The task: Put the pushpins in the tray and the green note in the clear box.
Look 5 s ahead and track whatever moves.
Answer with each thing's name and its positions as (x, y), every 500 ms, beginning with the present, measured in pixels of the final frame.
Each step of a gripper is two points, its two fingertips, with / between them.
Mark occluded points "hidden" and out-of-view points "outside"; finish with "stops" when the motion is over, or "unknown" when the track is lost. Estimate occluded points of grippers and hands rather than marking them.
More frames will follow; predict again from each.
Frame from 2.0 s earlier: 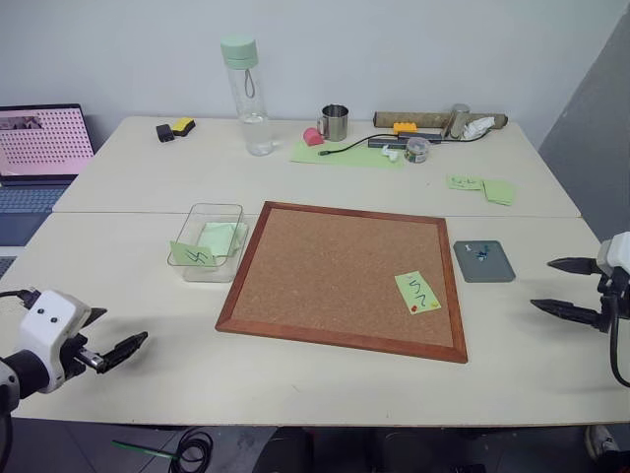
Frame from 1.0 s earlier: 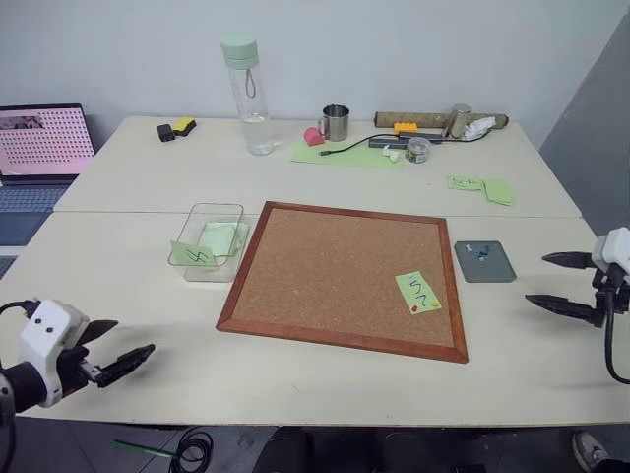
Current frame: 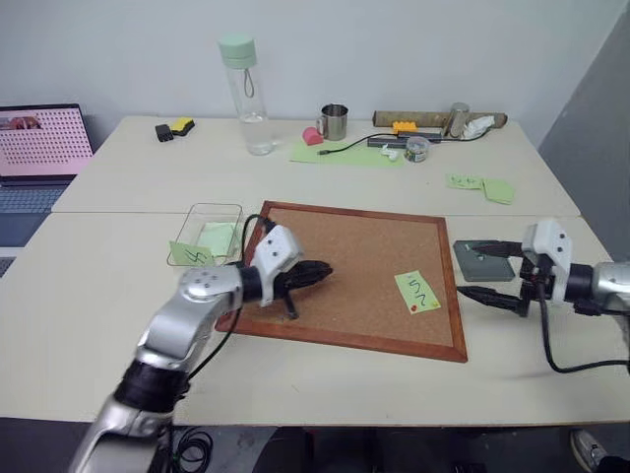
white pushpin: (409, 277) (409, 277) (409, 277) (409, 274) (414, 266) (454, 258) (474, 255) stops
left gripper: (329, 265)/(333, 270) (339, 269)/(342, 272) (345, 271)/(348, 274) (345, 271)/(347, 274) (343, 270)/(345, 273) (343, 271)/(346, 274) (344, 272)/(346, 275) stops
right gripper: (469, 247)/(456, 288) (435, 250)/(423, 285) (412, 258)/(402, 282) (407, 269)/(404, 276) (413, 263)/(411, 266) (454, 255)/(452, 258) (487, 245)/(474, 256) (482, 249)/(460, 275) (435, 286)/(424, 315) (434, 293)/(427, 311) (432, 300)/(431, 306)

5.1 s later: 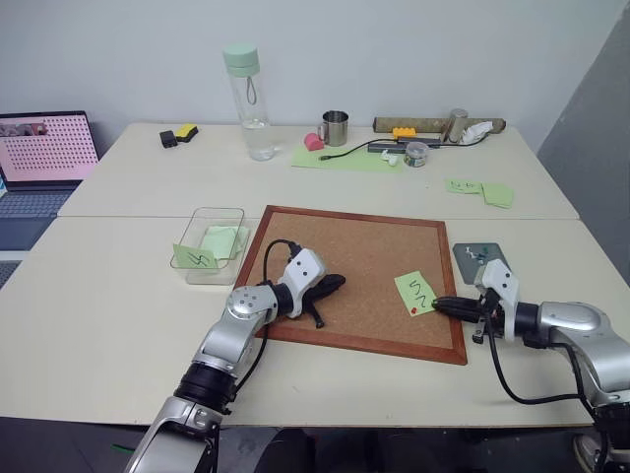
green paper note: (417, 293) (414, 295) (414, 295) (414, 295) (414, 295) (414, 295) (415, 289) (419, 262) (416, 256) (405, 247) (398, 245)
yellow pushpin: (434, 305) (443, 279) hidden hidden hidden hidden (493, 272) hidden hidden hidden hidden
red pushpin: (414, 310) (415, 311) (415, 311) (415, 311) (415, 311) (415, 311) (416, 306) (420, 278) (415, 273) (404, 267) (398, 267)
left gripper: (343, 277)/(345, 280) (344, 277)/(347, 280) (345, 277)/(348, 280) (345, 277)/(348, 280) (345, 277)/(348, 280) (345, 277)/(348, 280) (345, 276)/(349, 280) (345, 274)/(349, 278) (348, 278)/(366, 286) (382, 257)/(395, 260) (399, 247)/(405, 247)
right gripper: (432, 302)/(431, 305) (451, 274)/(450, 277) (494, 262)/(487, 268) (503, 251)/(474, 270) (468, 272)/(449, 286) (433, 292)/(425, 303) (413, 301)/(412, 306) (418, 274)/(417, 278) (413, 269)/(412, 273) (402, 264)/(401, 269) (396, 264)/(395, 269)

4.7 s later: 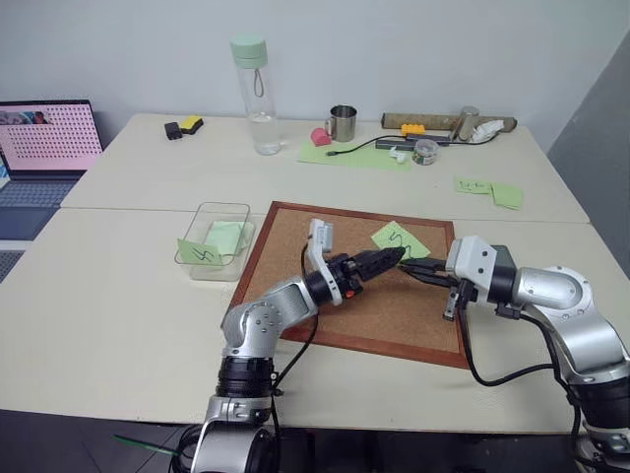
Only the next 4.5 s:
green paper note: (401, 243) (396, 246) (393, 250) (385, 254) (372, 249) (356, 233) (341, 217) (232, 202) (222, 232) (224, 239)
red pushpin: (401, 265) (396, 268) (394, 269) (414, 247) (451, 227) hidden hidden (487, 266) hidden (484, 263)
left gripper: (399, 249)/(406, 249) (399, 245)/(405, 246) (395, 246)/(400, 247) (387, 249)/(391, 250) (375, 241)/(379, 242) (359, 225)/(363, 226) (344, 209)/(348, 211) (234, 193)/(238, 195) (217, 196)/(222, 193) (166, 221)/(192, 236)
right gripper: (399, 262)/(398, 267) (394, 265)/(393, 270) (392, 266)/(391, 271) (412, 244)/(411, 249) (452, 224)/(447, 233) (459, 221)/(445, 242) (466, 218)/(443, 252) (410, 201)/(398, 246) (405, 212)/(395, 259) (448, 229)/(436, 273)

